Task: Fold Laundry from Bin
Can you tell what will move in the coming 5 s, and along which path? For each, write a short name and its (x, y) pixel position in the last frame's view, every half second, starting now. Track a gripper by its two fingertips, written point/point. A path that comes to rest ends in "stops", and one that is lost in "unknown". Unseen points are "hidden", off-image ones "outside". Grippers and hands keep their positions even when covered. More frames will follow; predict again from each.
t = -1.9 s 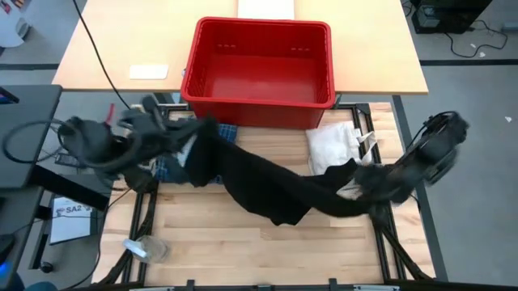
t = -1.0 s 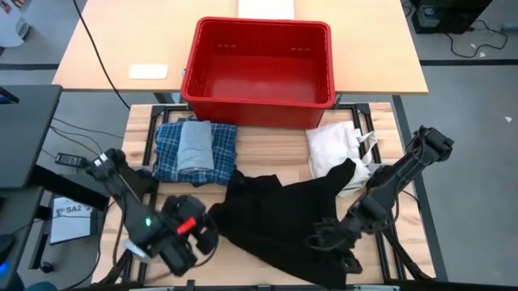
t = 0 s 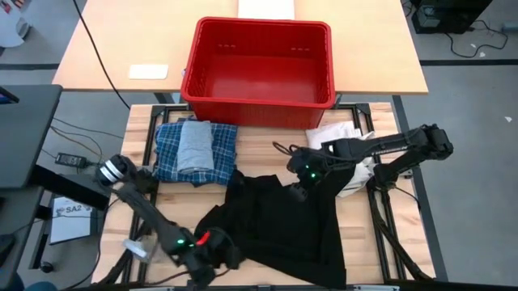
black t-shirt: (278, 226) (278, 226) (276, 226) (274, 226) (274, 226) (274, 223) (275, 212) (276, 211) (277, 210) (263, 210) (259, 210)
robot's left gripper: (234, 257)/(244, 258) (252, 261)/(264, 259) (236, 257)/(242, 256) (229, 254)/(232, 254) (224, 257)/(238, 257) (220, 255)/(233, 256) (220, 252)/(233, 252) (234, 238)/(246, 237) (233, 237)/(236, 236) (201, 243)/(201, 244) (197, 239)/(198, 239)
robot's right gripper: (289, 200)/(294, 195) (315, 189)/(316, 181) (322, 174)/(322, 166) (306, 178)/(306, 171) (274, 176)/(276, 170) (275, 171)/(275, 170) (274, 125)/(275, 123) (289, 151)/(292, 142) (295, 156)/(298, 147) (286, 161)/(291, 155) (285, 170)/(291, 166)

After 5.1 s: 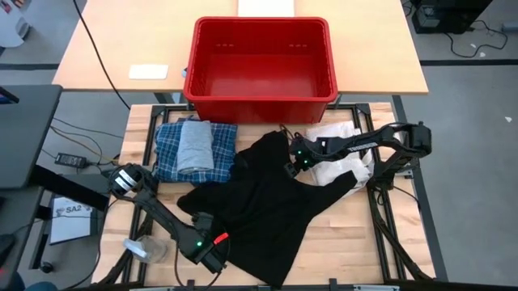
black t-shirt: (259, 210) (259, 210) (272, 184) (274, 178) (274, 178) (274, 178) (274, 178) (274, 177) (274, 171) (275, 160) (277, 148)
robot's left gripper: (200, 234)/(201, 235) (211, 230)/(211, 230) (218, 190)/(218, 190) (210, 178)/(210, 178) (210, 184)/(210, 184) (210, 180)/(211, 180) (210, 181)/(210, 181) (209, 183)/(209, 183) (201, 168)/(201, 168) (177, 152)/(177, 152) (173, 151)/(173, 151)
robot's right gripper: (285, 170)/(291, 166) (285, 168)/(286, 167) (316, 119)/(316, 119) (311, 127)/(311, 126) (317, 130)/(325, 122) (322, 147)/(330, 140) (314, 159)/(317, 152) (314, 159)/(314, 159) (336, 133)/(336, 133) (365, 112)/(365, 112) (378, 101)/(378, 101)

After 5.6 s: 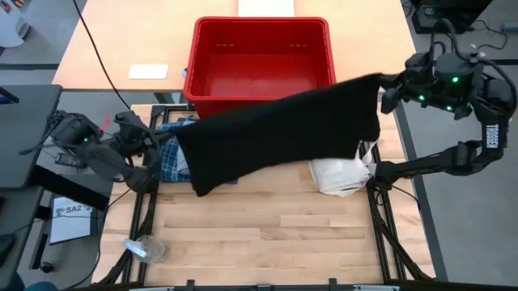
black t-shirt: (279, 134) (278, 156) (284, 186) (282, 177) (265, 142) (255, 153) (258, 189) (264, 219) (265, 226) (262, 216) (264, 205)
clear plastic container: (147, 249) (147, 249) (147, 249) (147, 249) (147, 249) (147, 249) (147, 249) (146, 256) (146, 261) stops
robot's left gripper: (176, 134)/(176, 134) (182, 160)/(182, 160) (191, 217)/(191, 217) (193, 199)/(194, 199) (172, 133)/(172, 133) (179, 168)/(179, 168) (179, 233)/(179, 233) (180, 266)/(180, 266) (187, 277)/(187, 277) (186, 223)/(186, 223) (187, 190)/(187, 190)
robot's right gripper: (372, 79)/(372, 79) (376, 120)/(376, 120) (383, 165)/(383, 165) (350, 136)/(350, 136) (344, 87)/(344, 87) (345, 131)/(345, 131) (344, 203)/(344, 203) (353, 257)/(353, 257) (359, 275)/(359, 275) (337, 210)/(337, 210) (338, 177)/(338, 177)

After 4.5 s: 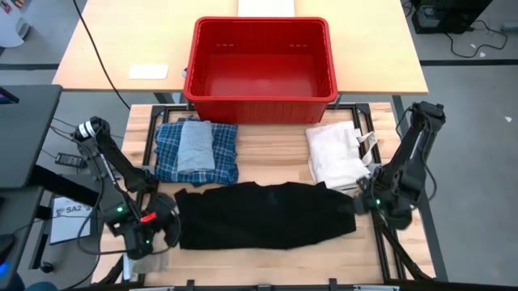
black t-shirt: (262, 216) (264, 205) (264, 203) (264, 203) (263, 204) (261, 211) (259, 218) (257, 224) (257, 224) (262, 226) (283, 236)
robot's left gripper: (186, 223)/(186, 223) (187, 190)/(187, 190) (181, 178)/(187, 181) (206, 196)/(214, 198) (242, 226)/(247, 227) (232, 229)/(238, 229) (221, 246)/(227, 247) (229, 256)/(234, 257) (236, 249)/(242, 249) (239, 245)/(245, 244) (243, 253)/(249, 252)
robot's right gripper: (337, 210)/(337, 210) (338, 177)/(338, 177) (335, 174)/(338, 175) (313, 187)/(316, 184) (292, 198)/(292, 191) (318, 218)/(317, 215) (335, 248)/(335, 245) (299, 218)/(299, 213) (284, 181)/(283, 170) (270, 209)/(267, 202) (300, 225)/(299, 225)

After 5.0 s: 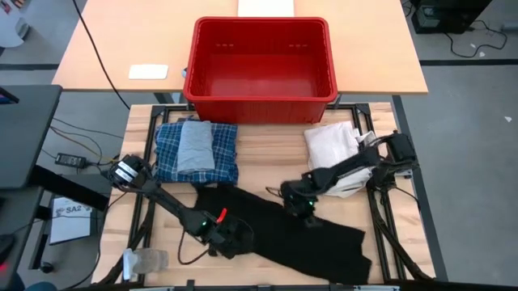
black t-shirt: (283, 236) (286, 236) (288, 237) (288, 237) (286, 236) (289, 234) (301, 227) (294, 194) (277, 146) (274, 144) (273, 137)
robot's left gripper: (243, 253)/(249, 252) (245, 256)/(251, 256) (230, 245)/(243, 244) (229, 237)/(241, 236) (238, 228)/(240, 228) (245, 219)/(245, 219) (257, 220)/(257, 220) (254, 186)/(254, 187) (255, 136)/(255, 136) (255, 141)/(255, 141) (247, 141)/(247, 141)
robot's right gripper: (300, 225)/(299, 225) (283, 205)/(283, 197) (282, 205)/(282, 194) (277, 196)/(277, 184) (258, 203)/(258, 193) (254, 206)/(254, 204) (269, 198)/(268, 197) (270, 165)/(270, 164) (274, 114)/(273, 113) (287, 124)/(287, 123) (286, 128)/(286, 127)

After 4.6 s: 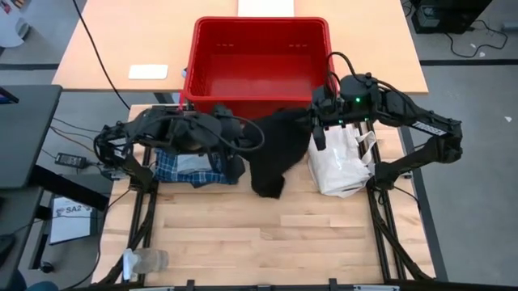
black t-shirt: (274, 145) (273, 135) (272, 124) (275, 142) (283, 181) (290, 219) (289, 218) (287, 207) (290, 192) (293, 185) (293, 185)
robot's left gripper: (254, 140)/(254, 140) (245, 139)/(245, 139) (246, 104)/(246, 104) (251, 153)/(251, 153) (263, 230)/(263, 230) (278, 261)/(278, 261) (266, 231)/(266, 231) (256, 190)/(257, 191) (255, 171)/(259, 176) (271, 162)/(278, 170) (297, 171)/(301, 178)
robot's right gripper: (287, 123)/(287, 122) (287, 128)/(287, 128) (290, 97)/(290, 96) (293, 143)/(293, 143) (303, 211)/(304, 211) (318, 247)/(319, 246) (305, 217)/(306, 217) (293, 183)/(294, 183) (294, 173)/(299, 169) (292, 157)/(303, 150) (313, 153)/(325, 149)

